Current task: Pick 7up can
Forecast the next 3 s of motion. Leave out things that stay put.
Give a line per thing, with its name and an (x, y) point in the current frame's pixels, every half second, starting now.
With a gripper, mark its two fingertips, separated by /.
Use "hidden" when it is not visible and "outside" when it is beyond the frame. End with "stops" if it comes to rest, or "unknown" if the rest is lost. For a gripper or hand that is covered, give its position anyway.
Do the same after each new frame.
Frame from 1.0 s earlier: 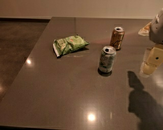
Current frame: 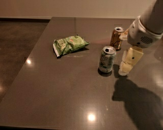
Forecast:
silver and green 7up can: (107, 59) (107, 59) (107, 60) (106, 59) (105, 55) (102, 51) (99, 49)
robot gripper: (122, 74)/(120, 38) (109, 75)/(109, 41) (103, 69)/(104, 45) (99, 61)/(100, 47) (98, 56)/(98, 42) (95, 53)/(94, 37) (92, 51)/(90, 35)

